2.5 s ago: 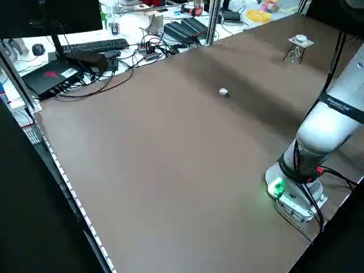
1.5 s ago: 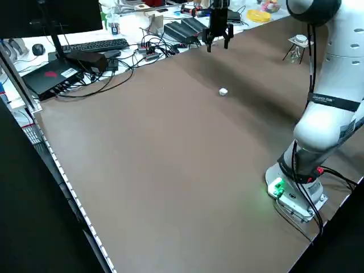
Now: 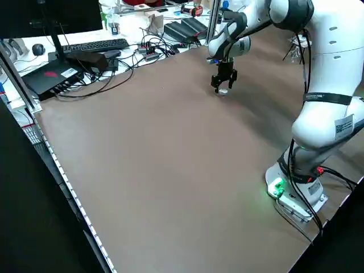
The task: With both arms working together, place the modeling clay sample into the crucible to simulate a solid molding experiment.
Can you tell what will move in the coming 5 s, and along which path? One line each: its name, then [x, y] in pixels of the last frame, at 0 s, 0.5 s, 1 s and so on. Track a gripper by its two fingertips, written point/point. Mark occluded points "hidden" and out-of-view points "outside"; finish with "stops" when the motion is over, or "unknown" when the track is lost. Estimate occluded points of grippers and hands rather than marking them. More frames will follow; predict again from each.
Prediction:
white clay sample: [223, 92] [223, 92] [224, 92] [224, 91] [225, 84] [226, 76] [237, 65] [253, 52] [263, 46] [270, 43] [270, 43]
white crucible: [301, 39] [301, 39] [301, 39] [301, 39] [302, 36] [302, 34] [295, 37] [284, 42] [278, 47] [274, 52] [273, 52]
left gripper: [217, 93]/[230, 88] [218, 94]/[229, 90] [219, 94]/[228, 91] [221, 94]/[227, 91] [221, 87]/[228, 83] [222, 79]/[228, 76] [233, 68]/[239, 64] [249, 55]/[255, 51] [260, 49]/[265, 44] [267, 47]/[272, 42] [268, 46]/[272, 42]
right gripper: [303, 36]/[307, 38] [303, 37]/[306, 39] [303, 38]/[306, 39] [303, 37]/[305, 39] [304, 35]/[306, 36] [305, 33]/[307, 34] [298, 36]/[300, 37] [287, 40]/[289, 43] [281, 46]/[283, 48] [277, 51]/[278, 53] [276, 51]/[277, 53]

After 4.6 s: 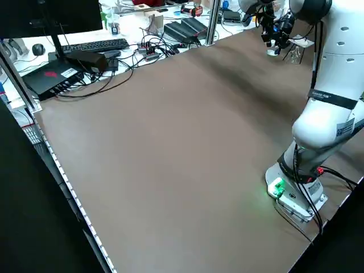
white crucible: [273, 53] [272, 51] [272, 50] [271, 50] [271, 50] [271, 50] [270, 49] [270, 49] [270, 49] [272, 47] [277, 42]
left gripper: [268, 46]/[273, 42] [268, 46]/[272, 42] [267, 47]/[271, 42] [268, 47]/[270, 43] [269, 47]/[270, 43] [270, 48]/[269, 44] [270, 49]/[269, 44] [270, 51]/[271, 44] [267, 49]/[269, 39] [257, 46]/[262, 36] [234, 41]/[244, 35]
right gripper: [276, 52]/[278, 54] [276, 50]/[277, 53] [275, 49]/[277, 51] [275, 49]/[277, 51] [274, 49]/[276, 52] [274, 49]/[276, 51] [274, 48]/[275, 51] [274, 48]/[276, 50] [274, 48]/[276, 50] [276, 46]/[278, 48] [281, 41]/[283, 43]

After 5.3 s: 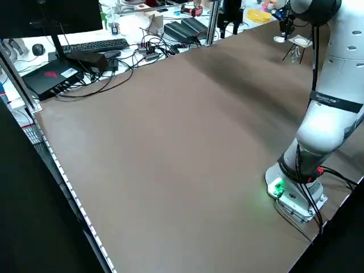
white clay sample: [279, 39] [288, 36] [297, 33] [301, 33] [300, 35] stops
white crucible: [279, 40] [288, 37] [297, 35] [301, 34] [300, 36] stops
left gripper: [222, 38]/[235, 34] [222, 25]/[234, 21] [221, 12]/[234, 8] [220, 8]/[234, 4] [220, 9]/[233, 6] [221, 9]/[234, 5] [221, 9]/[235, 5] [222, 9]/[236, 6] [221, 11]/[235, 8] stops
right gripper: [283, 38]/[286, 40] [292, 35]/[294, 37] [300, 32]/[302, 34] [303, 32]/[305, 34] [303, 34]/[304, 35] [302, 34]/[304, 36] [302, 35]/[304, 37] [302, 36]/[304, 37] [301, 35]/[305, 37] [302, 33]/[305, 35] [303, 32]/[306, 33]

